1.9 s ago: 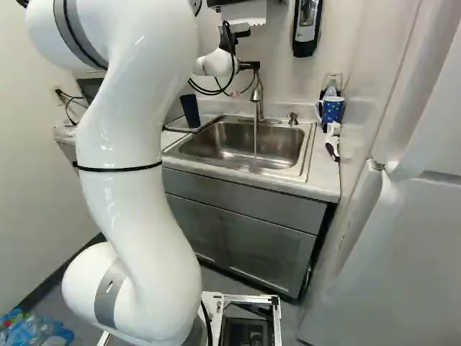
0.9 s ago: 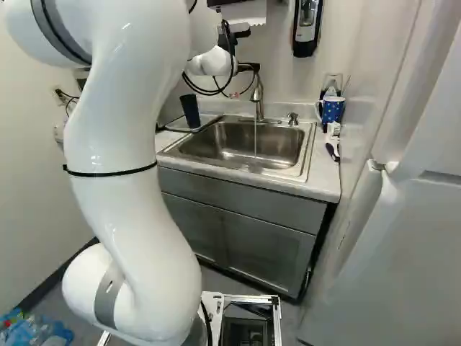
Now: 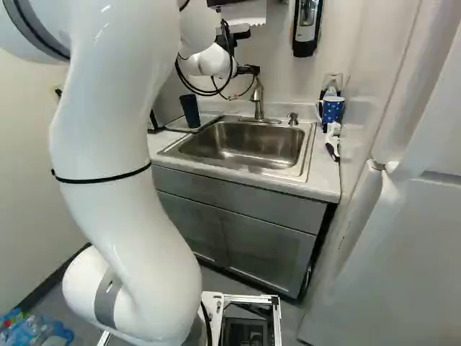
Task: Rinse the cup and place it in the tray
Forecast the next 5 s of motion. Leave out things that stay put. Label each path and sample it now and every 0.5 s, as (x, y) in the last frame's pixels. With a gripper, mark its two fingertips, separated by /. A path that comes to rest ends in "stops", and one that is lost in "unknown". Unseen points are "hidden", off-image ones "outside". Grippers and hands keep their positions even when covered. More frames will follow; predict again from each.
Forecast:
black robot gripper: (259, 71)/(255, 69) (262, 71)/(257, 69) (267, 75)/(262, 73) (270, 87)/(265, 84) (268, 109)/(264, 107) (266, 122)/(261, 122) stops

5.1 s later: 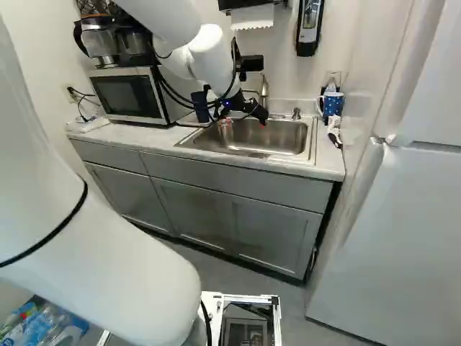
metal faucet handle: (264, 77) (249, 79) (243, 79) hidden hidden hidden hidden hidden hidden (236, 76) (236, 76)
black robot gripper: (266, 125)/(261, 124) (266, 125)/(261, 125) (266, 125)/(261, 125) (266, 125)/(261, 125) (266, 125)/(261, 125) (265, 126)/(261, 126) (264, 128)/(260, 127) (261, 131)/(257, 130) (258, 136)/(252, 134) (251, 143)/(246, 141) (243, 152)/(239, 150)

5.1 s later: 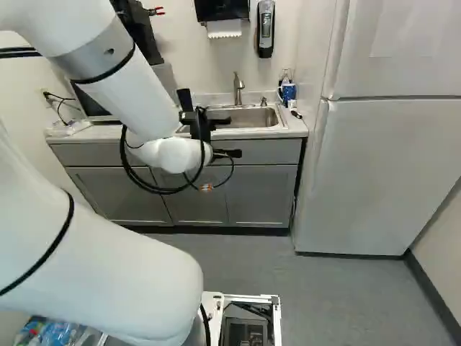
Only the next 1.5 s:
black robot gripper: (241, 154)/(237, 152) (238, 160)/(234, 156) (235, 165)/(231, 161) (231, 170)/(228, 165)

